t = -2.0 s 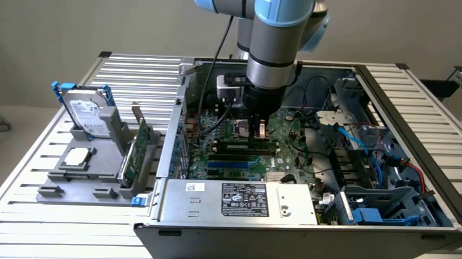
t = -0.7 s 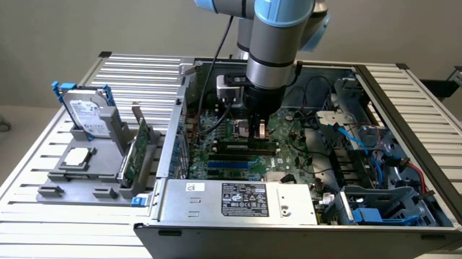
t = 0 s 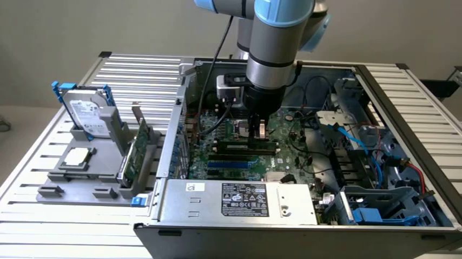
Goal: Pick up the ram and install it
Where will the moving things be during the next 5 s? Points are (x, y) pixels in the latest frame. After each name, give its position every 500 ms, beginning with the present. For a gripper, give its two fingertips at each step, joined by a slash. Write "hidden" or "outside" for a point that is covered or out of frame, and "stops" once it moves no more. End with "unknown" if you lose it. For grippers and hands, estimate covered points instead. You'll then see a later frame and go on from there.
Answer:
gripper: (251, 144)/(252, 145) (251, 144)/(252, 145) (251, 144)/(251, 146) (251, 145)/(251, 146) (251, 145)/(251, 146) (250, 142)/(251, 149) (249, 138)/(251, 151) (249, 132)/(252, 147) (250, 126)/(253, 141) (251, 128)/(252, 137) (251, 131)/(252, 134)

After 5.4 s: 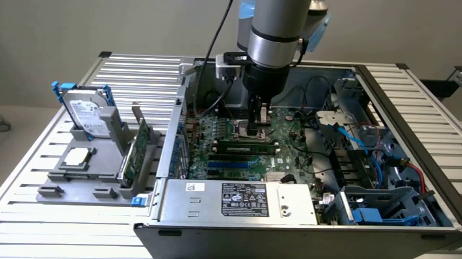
gripper: (251, 132)/(251, 133) (251, 132)/(251, 133) (251, 132)/(251, 133) (251, 132)/(251, 133) (243, 133)/(243, 133) (240, 136)/(240, 136) (236, 138)/(236, 138) (235, 140)/(235, 140) stops

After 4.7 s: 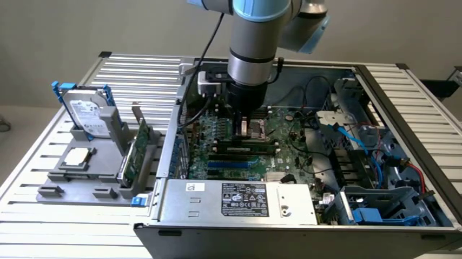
gripper: (236, 143)/(236, 143) (236, 143)/(236, 143) (236, 144)/(236, 144) (238, 140)/(238, 140) (245, 138)/(245, 138) (253, 138)/(253, 138) (260, 138)/(260, 138) (262, 139)/(262, 139) (261, 141)/(261, 142) (260, 144)/(260, 144) (260, 146)/(260, 146)

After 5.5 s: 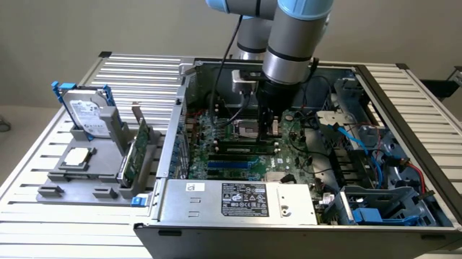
gripper: (260, 143)/(260, 144) (259, 140)/(259, 141) (255, 140)/(255, 140) (250, 140)/(250, 140) stops

